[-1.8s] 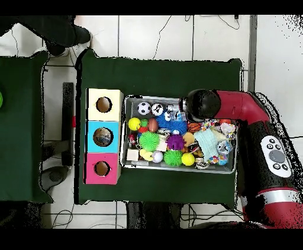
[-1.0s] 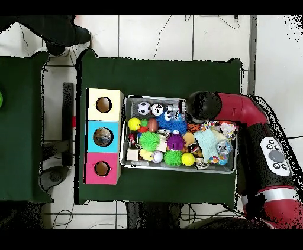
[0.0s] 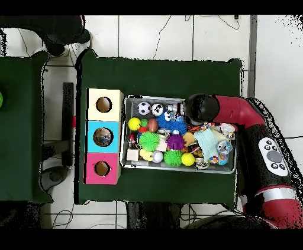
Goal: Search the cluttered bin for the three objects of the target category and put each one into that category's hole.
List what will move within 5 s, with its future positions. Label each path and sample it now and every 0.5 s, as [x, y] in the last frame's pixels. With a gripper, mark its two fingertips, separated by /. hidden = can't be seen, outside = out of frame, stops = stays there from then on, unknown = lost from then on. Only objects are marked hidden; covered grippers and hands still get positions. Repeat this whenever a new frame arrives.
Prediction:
gripper: [183, 108]/[192, 108] [184, 104]/[193, 104] [182, 104]/[191, 104] [179, 108]/[188, 108] [185, 110]/[194, 110] [192, 113]/[201, 113] [193, 116]/[202, 116] [184, 121]/[193, 120] [176, 123]/[185, 122] [174, 123]/[182, 123] [176, 118]/[185, 117]

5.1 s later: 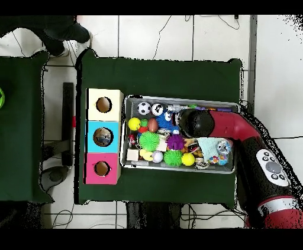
gripper: [178, 116]/[186, 116] [180, 111]/[189, 110] [181, 105]/[190, 105] [182, 105]/[186, 105] [182, 104]/[185, 104] [180, 105]/[184, 105] [178, 110]/[182, 110] [173, 105]/[177, 105] [146, 111]/[150, 111] [128, 115]/[132, 114] [126, 116]/[130, 116]

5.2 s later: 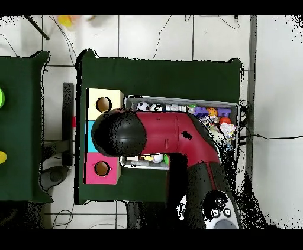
gripper: [126, 116]/[129, 116] [119, 115]/[123, 115] [113, 125]/[116, 124] [106, 126]/[109, 126] [102, 125]/[105, 125] [105, 126]/[108, 126] [105, 132]/[108, 132] [93, 134]/[96, 134] [88, 134]/[91, 134] [89, 135]/[92, 135] [91, 135]/[94, 135]

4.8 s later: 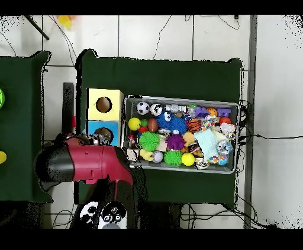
gripper: [91, 135]/[93, 135] [87, 135]/[98, 136] [89, 135]/[100, 136] [91, 134]/[102, 135] [108, 125]/[119, 128] [143, 112]/[154, 116] [175, 96]/[186, 100] [202, 100]/[212, 103] [229, 110]/[239, 113] [229, 117]/[239, 119] [225, 119]/[235, 121]

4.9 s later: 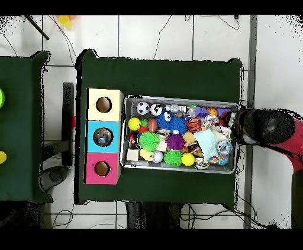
gripper: [227, 118]/[237, 121] [223, 120]/[233, 122] [223, 118]/[232, 119] [220, 121]/[229, 122] [215, 128]/[224, 129] [218, 135]/[227, 136] [223, 141]/[232, 143] [217, 148]/[226, 150] [212, 153]/[221, 155] [213, 155]/[222, 156] [215, 154]/[224, 155]

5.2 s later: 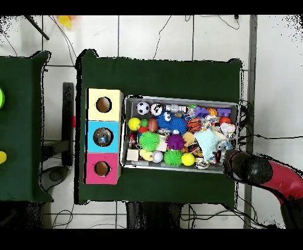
small blue-and-white plush toy: [224, 147] [224, 147] [223, 147] [221, 147] [221, 148] [219, 146] [218, 143] stops
gripper: [217, 153]/[226, 154] [223, 146]/[232, 148] [224, 142]/[233, 143] [218, 143]/[226, 145] [218, 144]/[226, 145] [217, 143]/[225, 144] [217, 139]/[222, 139] [219, 139]/[219, 139] [215, 137]/[221, 137] stops

